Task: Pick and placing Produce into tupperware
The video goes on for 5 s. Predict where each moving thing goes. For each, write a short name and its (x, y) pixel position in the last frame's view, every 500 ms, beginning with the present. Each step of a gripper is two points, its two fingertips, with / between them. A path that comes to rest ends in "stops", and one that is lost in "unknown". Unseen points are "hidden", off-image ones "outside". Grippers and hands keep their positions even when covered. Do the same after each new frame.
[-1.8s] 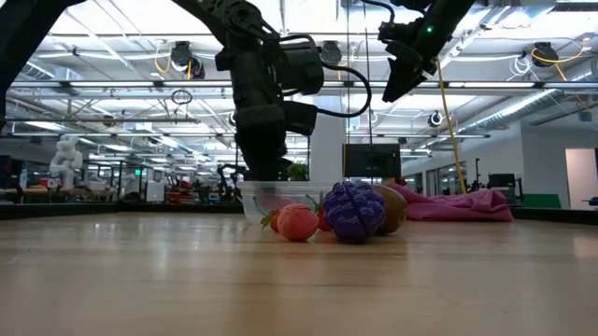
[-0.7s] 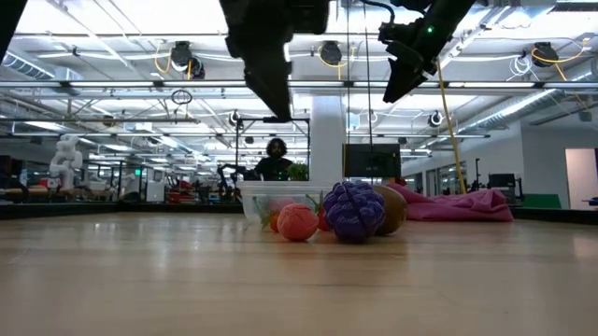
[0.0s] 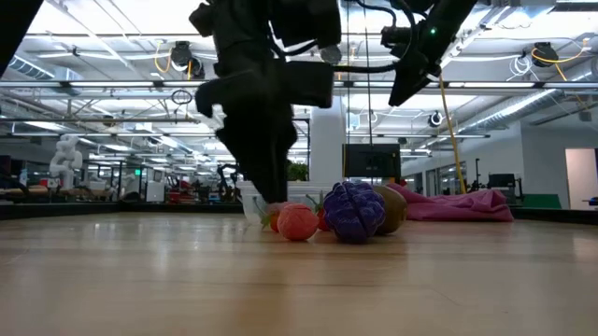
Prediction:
red toy strawberry: (276, 220) hidden hidden hidden (277, 172) (291, 102) (311, 121) (315, 189) (310, 204) (306, 214) hidden
robot's left gripper: (282, 202)/(272, 203) (290, 203)/(281, 206) (288, 230)/(278, 235) (286, 231)/(280, 234) (273, 183)/(268, 181) (298, 101)/(297, 98) (314, 129)/(315, 125) (317, 186)/(317, 183) (317, 199)/(317, 196) (312, 197)/(312, 196) (284, 88)/(285, 80)

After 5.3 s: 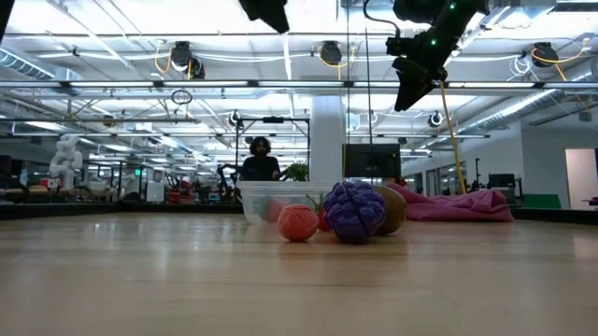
round pink toy fruit: (297, 222) (297, 222) (297, 222) (297, 222) (297, 223) (297, 224) (291, 196) (276, 113) (279, 137) (282, 185) (283, 204)
robot's left gripper: (284, 36)/(278, 15) (289, 141)/(275, 128) (310, 202)/(303, 194) (290, 234)/(282, 230) (311, 235)/(305, 230) (299, 236)/(292, 232) (289, 232)/(286, 231) (278, 110)/(276, 104) (282, 147)/(282, 143) (291, 193)/(290, 190) (295, 193)/(294, 190)

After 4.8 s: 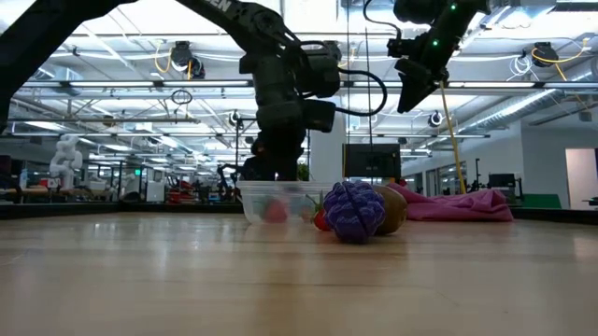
round pink toy fruit: (280, 202) (286, 207) stops
robot's left gripper: (293, 193)/(293, 191) (295, 192)/(295, 188) (295, 130)/(293, 117) (329, 146)/(352, 128) (331, 134)/(375, 109) (364, 167)/(418, 140) (324, 177)/(376, 160) (321, 183)/(372, 168) (325, 182)/(376, 167) (327, 194)/(378, 180) (331, 206)/(383, 192)
robot's right gripper: (402, 111)/(407, 110) (401, 111)/(406, 110) (403, 112)/(408, 111) (409, 115)/(414, 113) (431, 124)/(434, 121) stops

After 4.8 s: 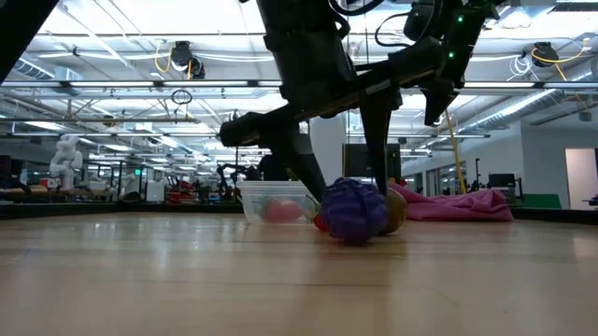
purple toy grapes: (353, 211) (346, 211) (339, 212) stops
robot's left gripper: (331, 205)/(382, 191) (329, 206)/(382, 192) (314, 205)/(363, 196) (320, 202)/(367, 192) (320, 204)/(367, 194) (320, 204)/(367, 194) (321, 204)/(367, 194) (316, 204)/(375, 192) (367, 136)/(430, 101) (314, 134)/(376, 108) (300, 136)/(371, 115)

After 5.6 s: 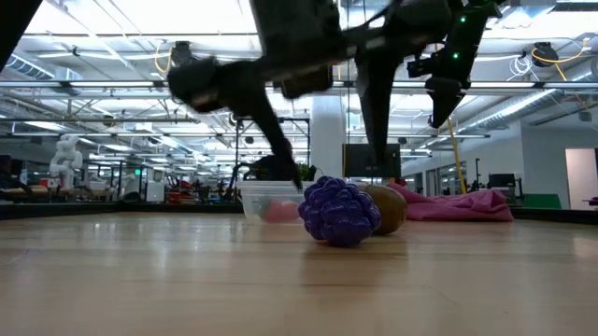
purple toy grapes: (339, 212) (339, 212) (339, 212) (342, 212) (346, 212) (349, 211) (349, 211) (356, 150) (330, 146) (309, 147) (306, 172)
robot's left gripper: (301, 187)/(375, 167) (303, 211)/(373, 192) (309, 210)/(375, 191) (311, 209)/(375, 190) (322, 231)/(388, 212) (326, 229)/(380, 214) (325, 229)/(381, 213) (335, 175)/(388, 155) (310, 138)/(347, 126) (298, 154)/(327, 147) (285, 185)/(316, 179)

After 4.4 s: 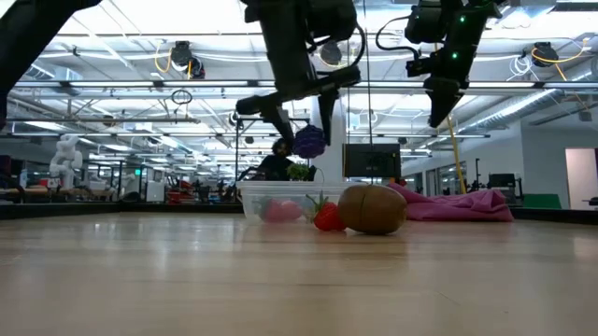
purple toy grapes: (309, 142) (306, 167) (305, 187) (310, 185) (311, 187) (312, 191) (314, 197) (315, 202) stops
robot's left gripper: (299, 152)/(328, 145) (286, 182)/(316, 176) (292, 198)/(323, 193) (299, 197)/(330, 190) (299, 197)/(330, 189) (297, 198)/(334, 188) (303, 192)/(340, 180) (305, 144)/(343, 131) (314, 114)/(361, 95) (347, 121)/(369, 110) (362, 144)/(363, 145)

